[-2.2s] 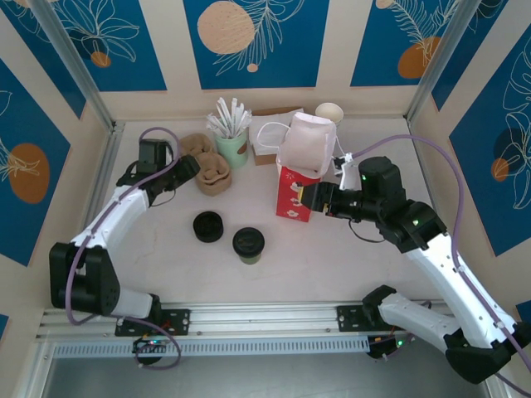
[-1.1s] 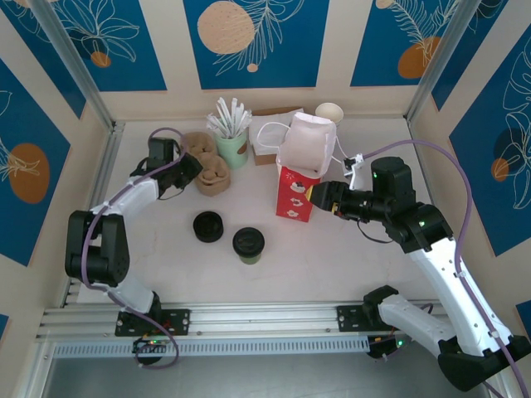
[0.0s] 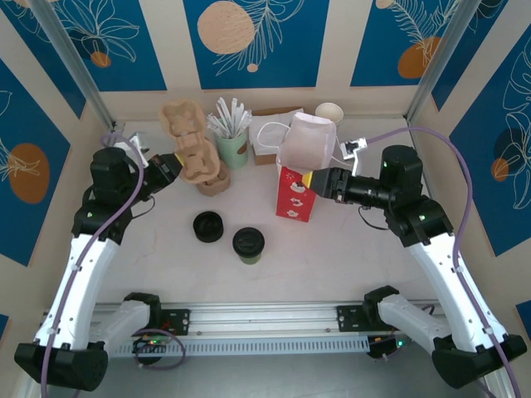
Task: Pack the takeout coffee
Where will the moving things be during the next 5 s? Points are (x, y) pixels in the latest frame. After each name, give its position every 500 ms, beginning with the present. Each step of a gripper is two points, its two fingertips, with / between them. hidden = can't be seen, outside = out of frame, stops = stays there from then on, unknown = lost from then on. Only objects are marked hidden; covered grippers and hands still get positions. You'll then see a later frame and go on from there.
brown pulp cup carrier: (190, 143) (225, 148) (247, 152) (255, 155) (260, 158) (267, 165) (261, 174) (257, 175) (258, 177) (260, 175) (266, 171)
robot's left gripper: (179, 160)/(181, 159) (212, 166)/(213, 166) (230, 172)/(231, 172) (238, 173)/(239, 173) (227, 161)/(237, 167) (212, 138)/(225, 154) (252, 160)/(260, 181) (253, 166)/(259, 186) (255, 168)/(259, 185) (258, 170)/(261, 183) (263, 167)/(266, 179)
robot's right gripper: (304, 178)/(312, 180) (280, 176)/(285, 174) (274, 180)/(278, 176) (272, 182)/(273, 180) (278, 183)/(278, 183) (289, 190)/(289, 189) (279, 190)/(279, 190) (274, 193)/(274, 193) (274, 195)/(274, 195) (276, 193)/(277, 193) (290, 183)/(296, 185)

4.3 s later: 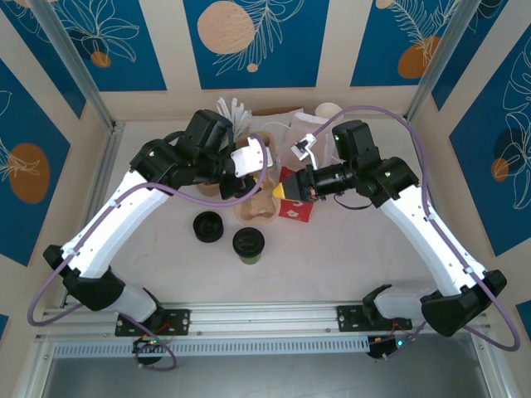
brown pulp cup carrier: (258, 177) (264, 173) (269, 168) (278, 160) (288, 153) (298, 152) (305, 161) (309, 174) (311, 184) (311, 188) (313, 189)
red paper bag with white handles: (303, 167) (303, 167) (303, 167) (303, 167) (304, 167) (308, 170) (311, 183) (311, 200) (312, 208) stops
robot's left gripper: (257, 171)/(261, 185) (260, 170)/(263, 182) (269, 162)/(272, 174) (279, 151)/(282, 163) (286, 143)/(290, 155) (298, 144)/(302, 155) (309, 154)/(312, 164) (315, 173)/(317, 182) (313, 181)/(315, 189) (312, 186)/(314, 193) (313, 186)/(316, 194)
robot's right gripper: (275, 195)/(275, 195) (278, 191)/(281, 192) (329, 160)/(336, 164) (334, 156)/(346, 164) (325, 153)/(335, 158) (332, 157)/(333, 158) (335, 177)/(335, 177) (336, 194)/(337, 194) (337, 194)/(338, 194) (333, 191)/(344, 193) (347, 190)/(359, 194)

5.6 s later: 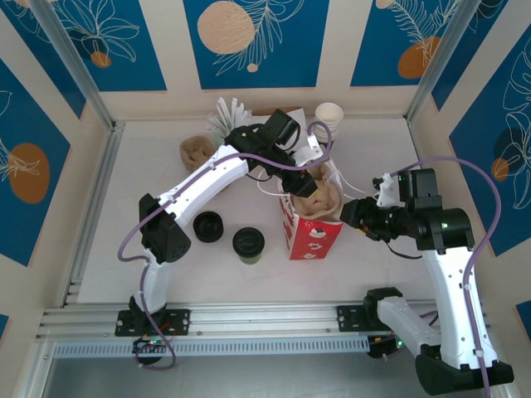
brown pulp cup carrier: (315, 190) (313, 188) (313, 187) (313, 187) (312, 187) (311, 188) (310, 188) (309, 189) (307, 190) (305, 190) (304, 193)
robot's left gripper: (313, 185)/(316, 192) (312, 183)/(315, 190) (311, 180)/(315, 187) (310, 180)/(314, 186) (308, 184)/(312, 190) (308, 184)/(312, 191) (307, 183)/(310, 190) (303, 183)/(306, 191) (303, 184)/(306, 193) (301, 190)/(303, 200) (305, 191)/(308, 201)
robot's right gripper: (340, 215)/(349, 222) (333, 215)/(345, 224) (328, 221)/(340, 229) (327, 221)/(340, 228) (328, 213)/(337, 221) (329, 210)/(334, 215) (332, 211)/(332, 211) stops

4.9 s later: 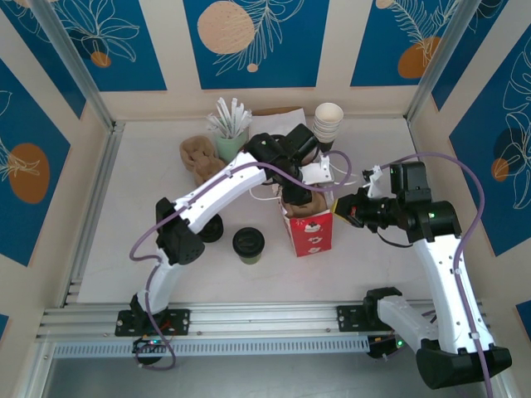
brown pulp cup carrier: (304, 192) (305, 197) (307, 202) (309, 207) (309, 211) (308, 215) stops
robot's left gripper: (304, 191)/(306, 200) (310, 196)/(312, 205) (310, 199)/(312, 208) (308, 208)/(311, 217) (308, 209)/(311, 219) (307, 212)/(310, 222) (307, 205)/(313, 226) (317, 182)/(323, 207) (317, 157)/(329, 182) (273, 143)/(293, 170) (240, 156)/(264, 181)
robot's right gripper: (332, 209)/(333, 209) (337, 214)/(337, 214) (341, 217)/(342, 217) (343, 220)/(344, 220) (343, 220)/(344, 220) (343, 220)/(344, 220) (343, 219)/(344, 220) (342, 215)/(343, 216) (338, 206)/(350, 214) (343, 159)/(357, 163) (325, 162)/(342, 164)

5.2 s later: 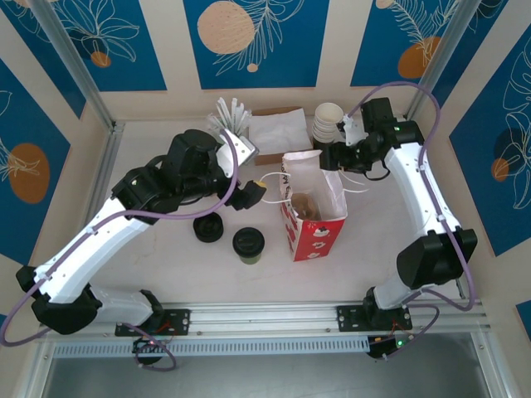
robot's left gripper: (237, 158)/(261, 184) (236, 160)/(260, 186) (236, 159)/(261, 184) (241, 158)/(267, 183) (242, 166)/(268, 187) (232, 180)/(258, 200) (228, 199)/(256, 216) (228, 228)/(258, 242) (227, 237)/(257, 245) (235, 239)/(261, 244) (236, 238)/(260, 244)
robot's right gripper: (322, 165)/(338, 167) (322, 167)/(323, 167) (326, 169)/(327, 169) (336, 172)/(337, 172) (342, 179)/(344, 180) (346, 166)/(360, 175) (342, 144)/(355, 147) (337, 151)/(350, 154) stops

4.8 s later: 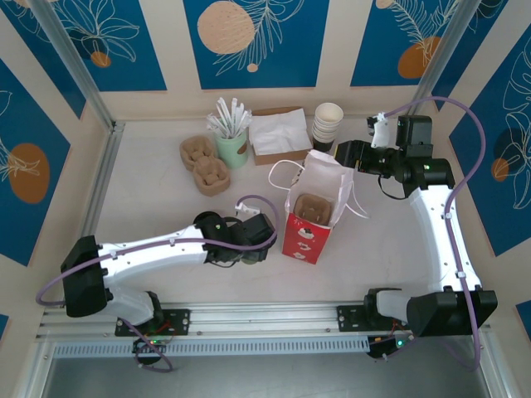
brown pulp cup carrier: (310, 221) (310, 221) (310, 221) (310, 221) (310, 221) (310, 221) (310, 221) (310, 221) (300, 220) (291, 218) (288, 218)
red paper bag with white handles: (316, 207) (316, 207) (316, 207) (316, 207) (316, 207) (316, 207) (316, 207) (316, 207) (300, 206) (289, 206) (285, 206)
green coffee cup with black lid: (249, 245) (249, 245) (249, 245) (249, 245) (250, 243) (254, 220) (261, 192) (289, 178) (301, 182) (295, 179) (291, 192)
robot's left gripper: (235, 239)/(260, 244) (236, 238)/(260, 243) (236, 239)/(260, 245) (237, 239)/(262, 244) (240, 236)/(263, 243) (239, 218)/(263, 227) (237, 184)/(264, 197) (265, 169)/(290, 186) (278, 171)/(302, 187) (273, 166)/(297, 179) (274, 180)/(297, 193)
robot's right gripper: (336, 152)/(349, 155) (336, 152)/(349, 155) (336, 153)/(349, 156) (332, 156)/(345, 159) (333, 158)/(346, 162) (334, 155)/(348, 157) (330, 150)/(345, 146) (320, 163)/(331, 156) (311, 158)/(312, 157) (302, 157)/(304, 157) (295, 159)/(297, 158)

